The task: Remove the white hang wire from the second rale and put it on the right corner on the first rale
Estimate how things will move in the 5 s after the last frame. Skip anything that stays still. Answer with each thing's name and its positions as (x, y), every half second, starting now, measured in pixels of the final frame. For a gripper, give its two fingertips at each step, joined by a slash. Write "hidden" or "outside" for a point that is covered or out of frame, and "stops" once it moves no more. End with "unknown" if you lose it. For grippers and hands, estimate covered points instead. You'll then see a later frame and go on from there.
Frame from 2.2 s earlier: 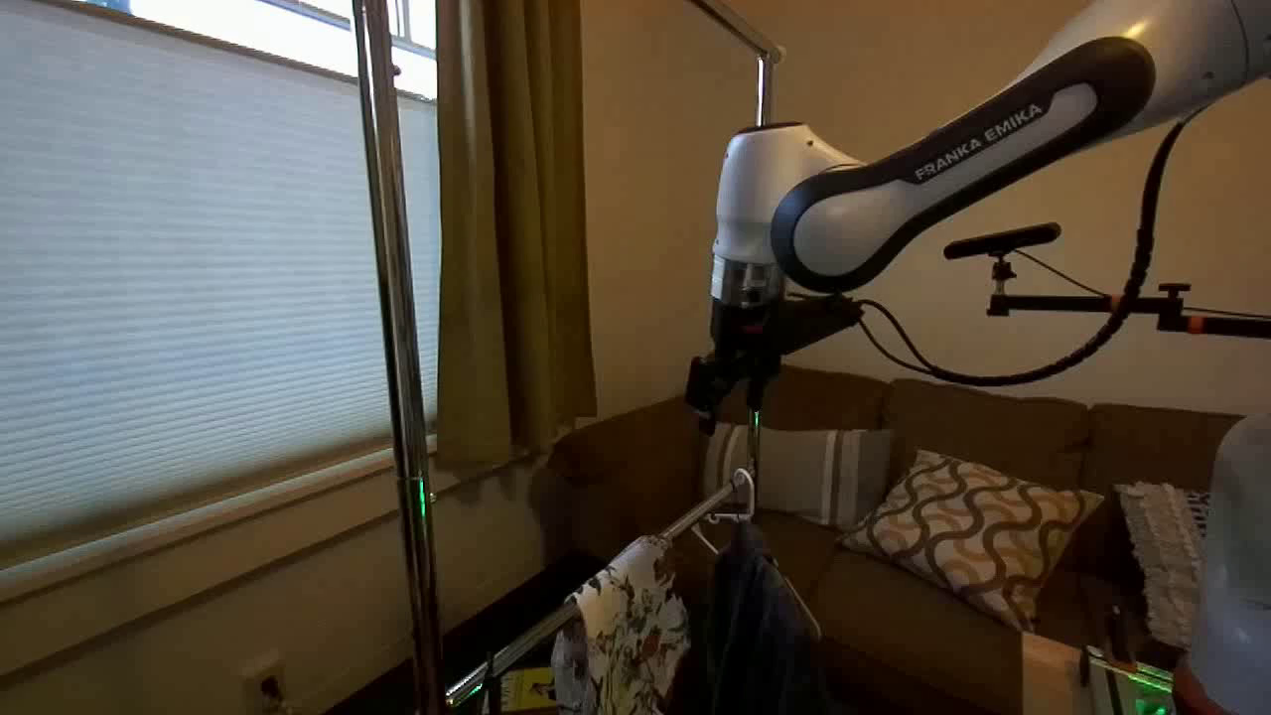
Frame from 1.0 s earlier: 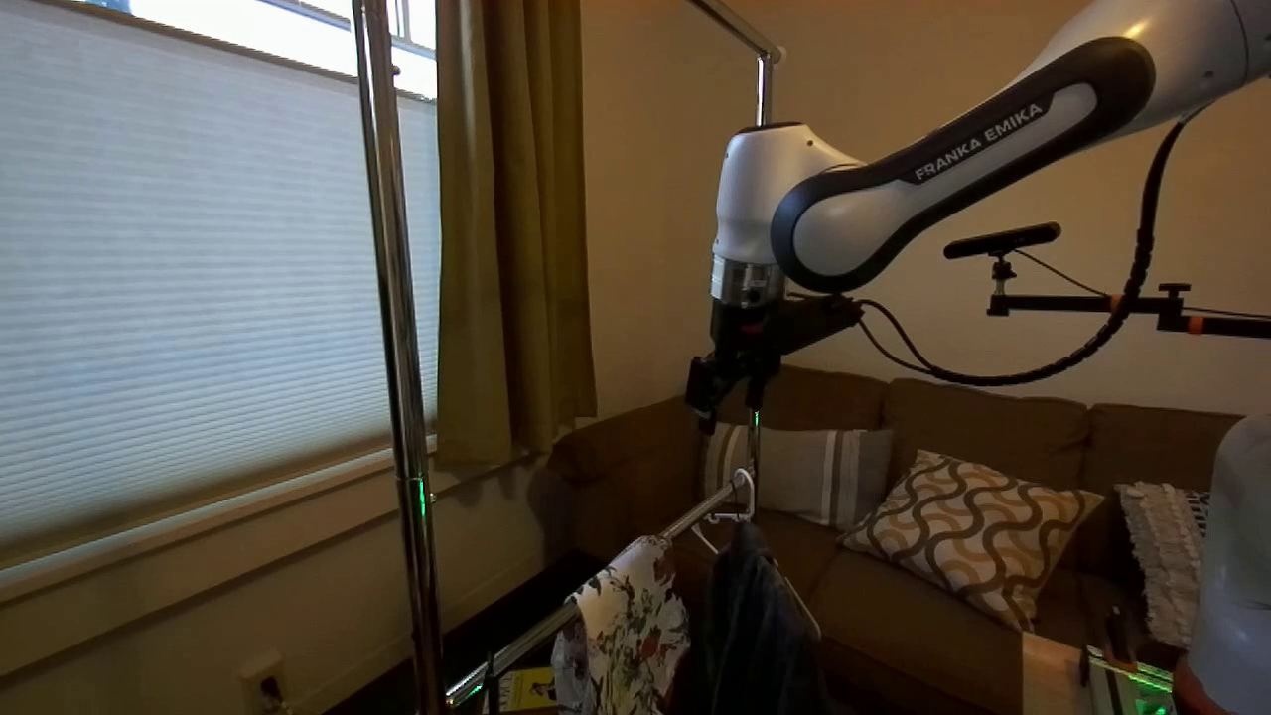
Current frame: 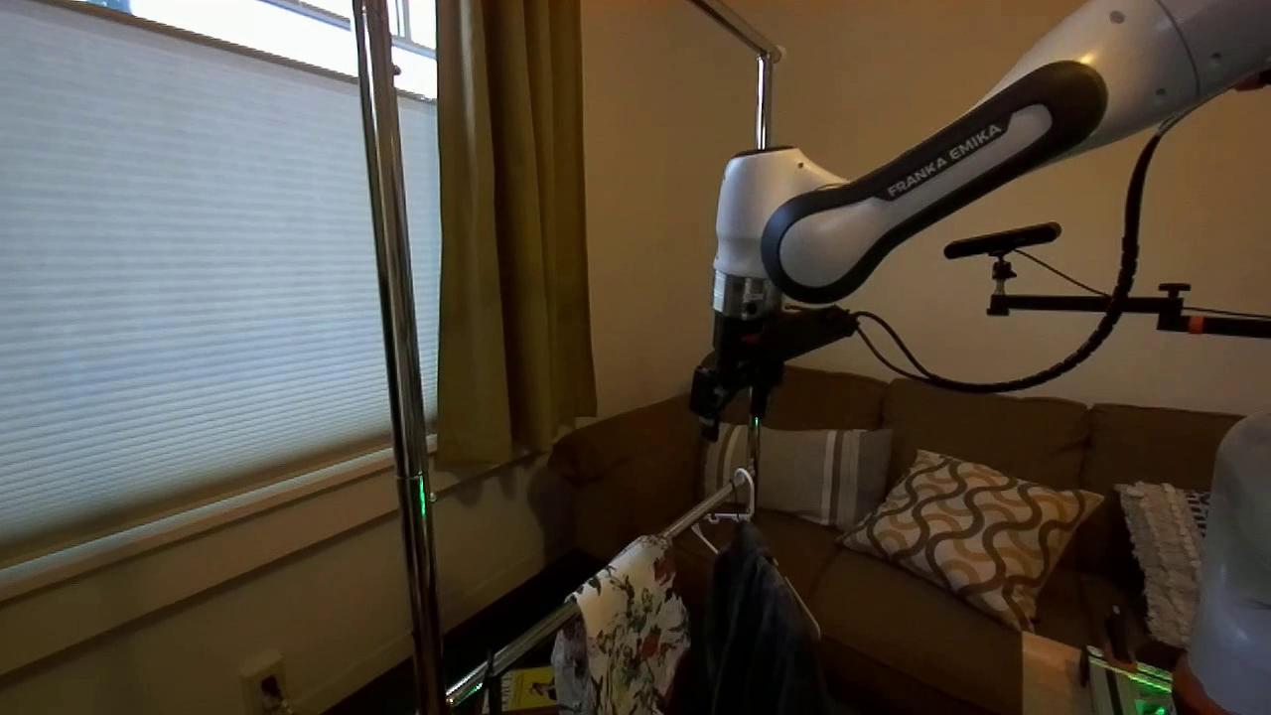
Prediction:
gripper: (755, 417)/(713, 438) (773, 455)/(731, 474) (813, 483)/(777, 507) (806, 482)/(770, 506) (850, 518)/(819, 548) (843, 514)/(812, 544) (843, 514)/(812, 543) (854, 494)/(819, 524) (869, 508)/(833, 540) (874, 557)/(843, 592) (850, 584)/(823, 621)

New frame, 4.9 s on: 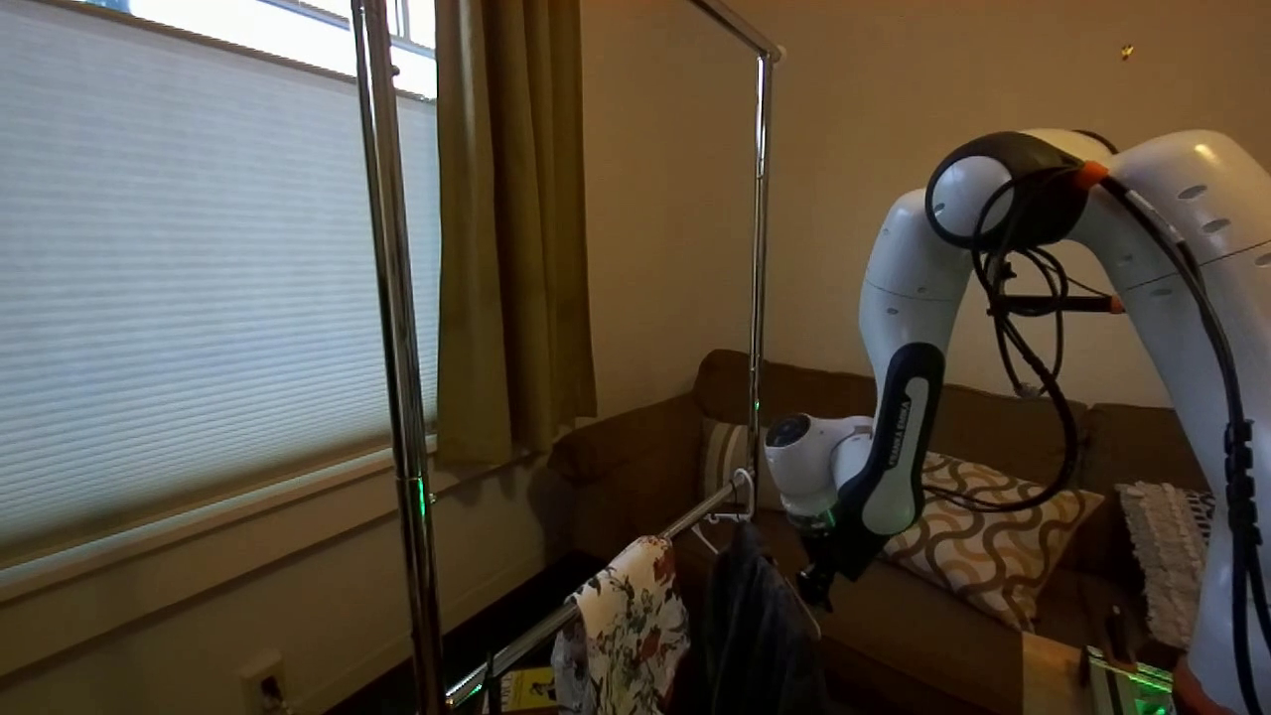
white plastic hanger: (751, 550) (751, 550) (751, 550) (750, 549) (746, 533) (747, 524) (747, 520) (753, 524) (773, 548) (784, 573) (783, 609)
gripper: (857, 568)/(828, 604) (831, 597)/(803, 629) (822, 601)/(794, 624) (813, 619)/(800, 628) (805, 615)/(802, 617) (803, 602)/(800, 603) (803, 601)/(800, 602) (798, 591)/(794, 592) (836, 618)/(833, 620) (862, 639)/(860, 642) (870, 666)/(868, 669)

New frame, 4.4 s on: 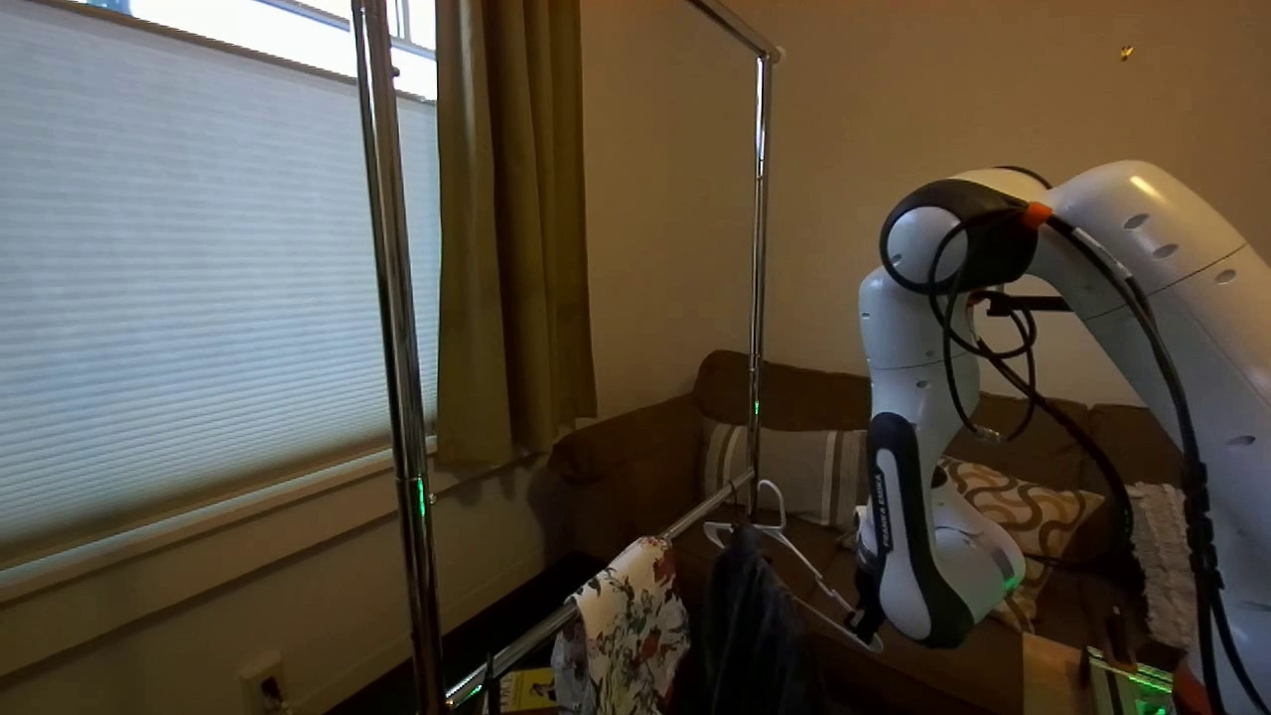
white plastic hanger: (784, 566) (784, 602) (783, 638) (791, 624) (795, 583) (789, 584) (786, 619) (784, 650) (802, 628) (788, 622) (748, 637)
dark blue garment: (757, 636) (753, 637) (750, 639) (746, 639) (750, 638) (752, 636) (749, 636) (747, 636) (747, 639) (745, 639) (731, 643)
gripper: (865, 635)/(862, 638) (864, 658)/(862, 661) outside (904, 713)/outside (870, 648)/(867, 649) (865, 645)/(862, 647) (839, 678)/(836, 680) outside outside (861, 704)/(858, 705) outside

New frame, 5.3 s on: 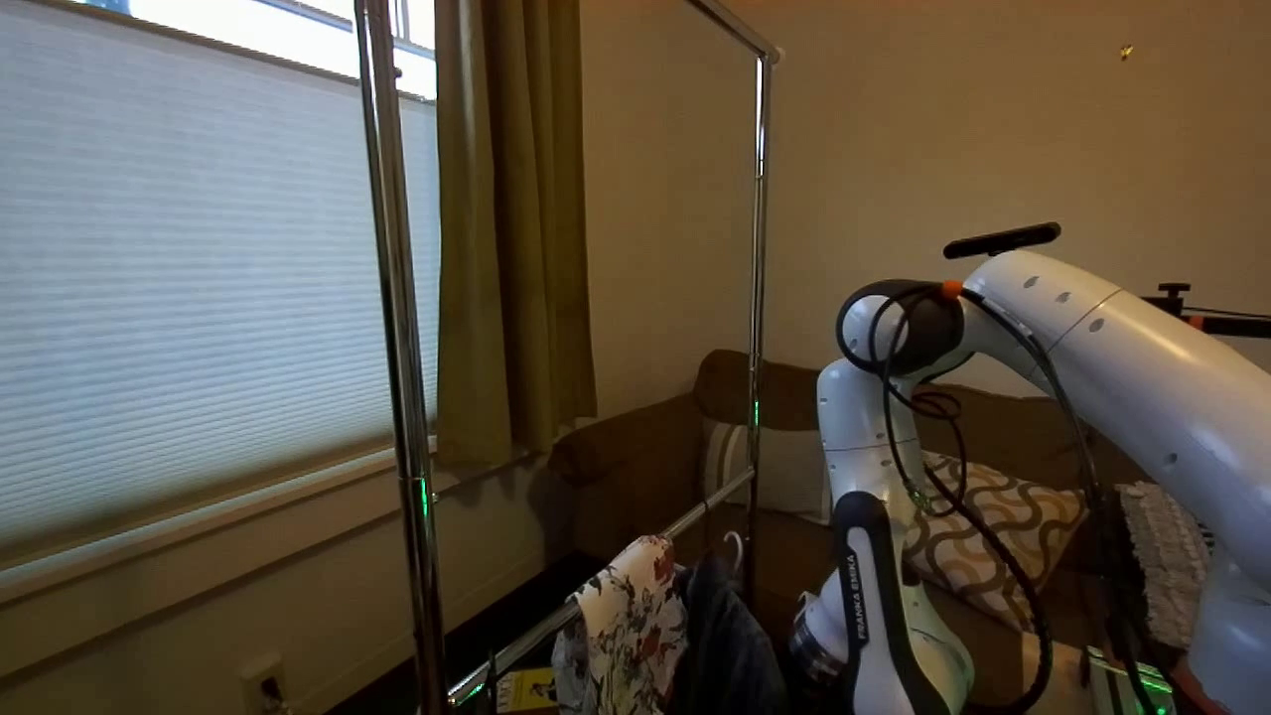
white plastic hanger: (731, 646) (716, 670) (699, 673) (717, 665) (743, 663) (783, 672) (819, 670) (821, 602) (823, 535) (821, 472) (804, 429)
dark blue garment: (725, 646) (727, 655) (719, 657) (705, 653) (697, 651) stops
gripper: outside outside outside outside outside outside outside (879, 663)/(875, 664) (856, 598)/(852, 598) (833, 587)/(828, 587) (832, 534)/(828, 535)

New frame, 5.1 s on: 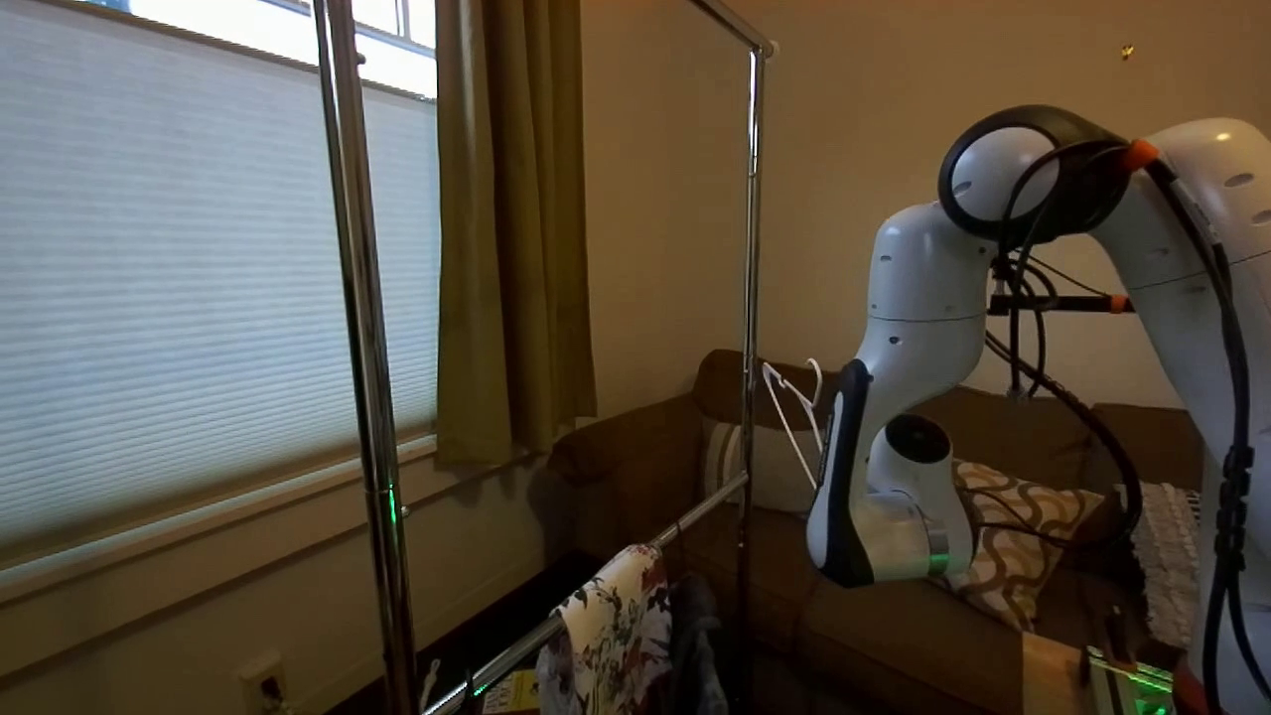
white plastic hanger: (802, 423) (813, 364) (826, 340) (835, 293) (844, 246) (846, 208) (835, 187) (821, 164) (801, 139) (783, 120) (776, 123)
gripper: (836, 525)/(832, 526) (858, 460)/(855, 461) (865, 441)/(861, 442) (864, 374)/(861, 376) (891, 312)/(889, 314) (888, 298)/(885, 299) (878, 258)/(876, 258) (914, 214)/(913, 214) (883, 196)/(882, 196) (845, 185)/(844, 184) (846, 184)/(845, 183)

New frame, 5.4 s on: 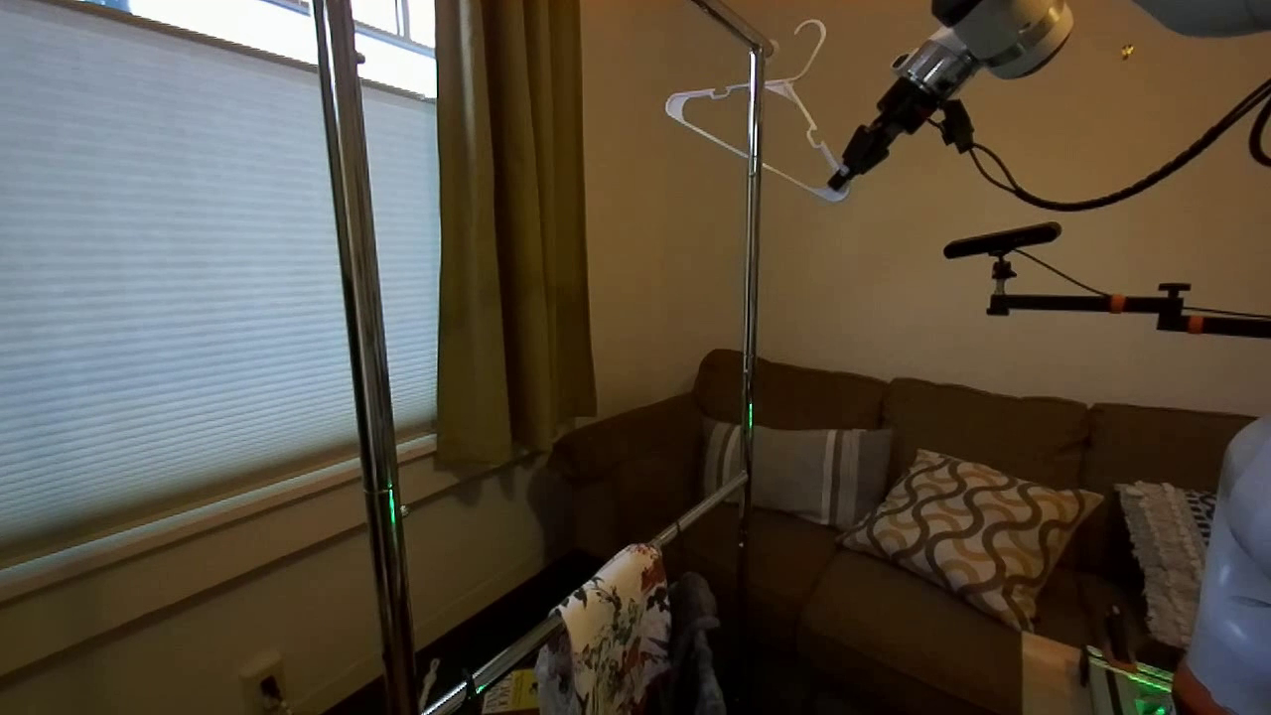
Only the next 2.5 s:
gripper: (835, 191)/(833, 190) (829, 182)/(828, 181) (835, 173)/(834, 172) (839, 168)/(838, 167) (849, 164)/(842, 164) (896, 123)/(887, 118)

